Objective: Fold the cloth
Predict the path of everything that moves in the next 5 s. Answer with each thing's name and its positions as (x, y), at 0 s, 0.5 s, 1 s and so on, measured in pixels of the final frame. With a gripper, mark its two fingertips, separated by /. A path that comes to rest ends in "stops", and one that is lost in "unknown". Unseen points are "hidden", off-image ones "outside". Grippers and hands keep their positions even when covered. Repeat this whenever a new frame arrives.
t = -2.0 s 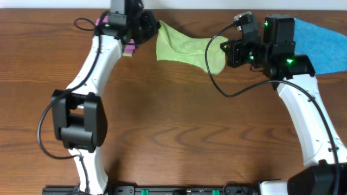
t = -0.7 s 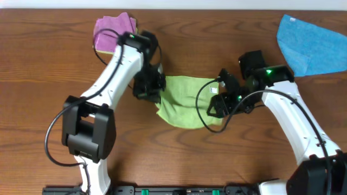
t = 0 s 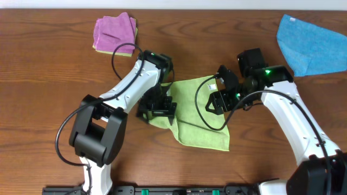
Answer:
green cloth: (191, 111) (191, 111) (188, 112) (187, 113) (187, 113) (188, 111) (191, 105) (192, 99) (189, 98) stops
robot's left gripper: (148, 123)/(172, 124) (147, 125)/(167, 128) (148, 119)/(171, 124) (139, 95)/(162, 94) (143, 93)/(165, 89) (149, 102)/(172, 99) (151, 94)/(173, 91) (155, 75)/(176, 70) (152, 76)/(173, 71) (149, 83)/(171, 79) (142, 96)/(165, 94)
robot's right gripper: (207, 108)/(223, 104) (208, 108)/(224, 103) (207, 104)/(223, 100) (206, 96)/(209, 96) (197, 98)/(199, 98) (200, 94)/(202, 94) (206, 85)/(208, 85) (218, 81)/(220, 81) (205, 86)/(218, 86) (196, 115)/(209, 113) (193, 116)/(206, 112)

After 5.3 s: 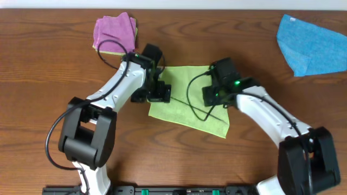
robot's left gripper: (145, 101)/(168, 102) (154, 109)/(172, 109) (158, 122)/(159, 121) (160, 131)/(160, 131) (148, 135)/(171, 138) (137, 137)/(162, 142) (132, 144)/(156, 149) (139, 141)/(162, 141) (145, 136)/(168, 130) (152, 141)/(167, 133) (157, 141)/(160, 139)
robot's right gripper: (203, 97)/(217, 96) (206, 90)/(220, 89) (206, 89)/(219, 87) (206, 89)/(219, 87) (208, 91)/(220, 90) (213, 113)/(226, 112) (218, 133)/(232, 131) (223, 138)/(238, 139) (222, 134)/(236, 136) (221, 132)/(234, 134) (221, 133)/(234, 134)

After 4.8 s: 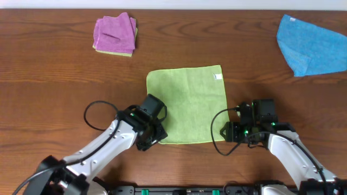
green cloth: (188, 105) (188, 105) (188, 105) (189, 105) (189, 105) (189, 101) (189, 95) (190, 99) (190, 99) (190, 99) (190, 96)
robot's left gripper: (153, 143)/(164, 136) (158, 139)/(159, 139) (157, 139)/(158, 138) (158, 136)/(158, 136) (159, 134)/(160, 134) (160, 125)/(161, 125) (157, 118)/(157, 118) stops
robot's right gripper: (221, 132)/(234, 134) (221, 134)/(234, 135) (220, 134)/(230, 135) (222, 135)/(222, 135) (223, 137)/(223, 137) (223, 124)/(223, 124) (218, 115)/(229, 115) (215, 125)/(235, 128) (216, 132)/(229, 134) (216, 133)/(222, 134) (222, 133)/(222, 133)

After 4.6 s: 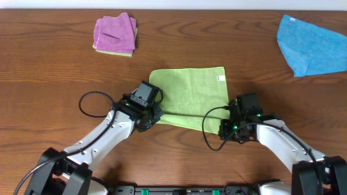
green cloth: (190, 99) (189, 95) (189, 92) (189, 89) (189, 87) (189, 86) (189, 85) (189, 84) stops
robot's left gripper: (155, 116)/(156, 116) (155, 116)/(156, 116) (161, 100)/(161, 99) (156, 88)/(156, 87) (155, 78)/(155, 77) (156, 75)/(156, 75) (149, 81)/(164, 68) (161, 85)/(175, 71) (159, 84)/(176, 73) (157, 84)/(175, 73) (160, 85)/(178, 75)
robot's right gripper: (219, 134)/(221, 134) (222, 128)/(222, 128) (220, 104)/(220, 104) (219, 96)/(219, 96) (219, 90)/(219, 90) (219, 85)/(219, 85) (209, 83)/(232, 83) (201, 88)/(221, 92) (199, 71)/(215, 80) (205, 67)/(206, 67) (205, 54)/(215, 59)

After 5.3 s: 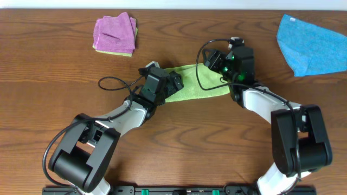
green cloth: (192, 82) (192, 81) (193, 78) (194, 75) (194, 75) (195, 74) (195, 74) (195, 74) (195, 75) (192, 87) (192, 101)
robot's left gripper: (163, 87)/(181, 76) (165, 88)/(183, 78) (167, 92)/(182, 78) (169, 81)/(181, 65) (172, 80)/(185, 66) (170, 84)/(184, 69) (168, 81)/(183, 68) (169, 71)/(186, 61) (160, 70)/(178, 59) (154, 68)/(172, 56) (138, 69)/(155, 55)
robot's right gripper: (204, 49)/(215, 55) (202, 45)/(218, 52) (197, 48)/(213, 54) (194, 58)/(202, 60) (201, 85)/(201, 85) (206, 96)/(206, 96) (197, 97)/(197, 97) (197, 77)/(197, 77) (197, 79)/(197, 79) (194, 95)/(194, 95) (194, 111)/(194, 111)

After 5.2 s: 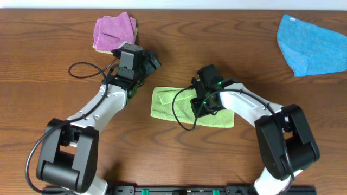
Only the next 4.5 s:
robot's left gripper: (138, 69)/(156, 56) (151, 93)/(168, 77) (156, 105)/(176, 93) (162, 96)/(181, 86) (163, 93)/(182, 81) (157, 89)/(176, 78) (159, 75)/(180, 72) (160, 74)/(181, 75) (159, 75)/(179, 76) (164, 76)/(176, 76)
robot's right gripper: (196, 112)/(196, 112) (189, 104)/(211, 98) (197, 105)/(220, 102) (228, 89)/(253, 92) (228, 91)/(254, 93) (230, 99)/(255, 98) (223, 99)/(245, 97) (230, 94)/(253, 94) stops

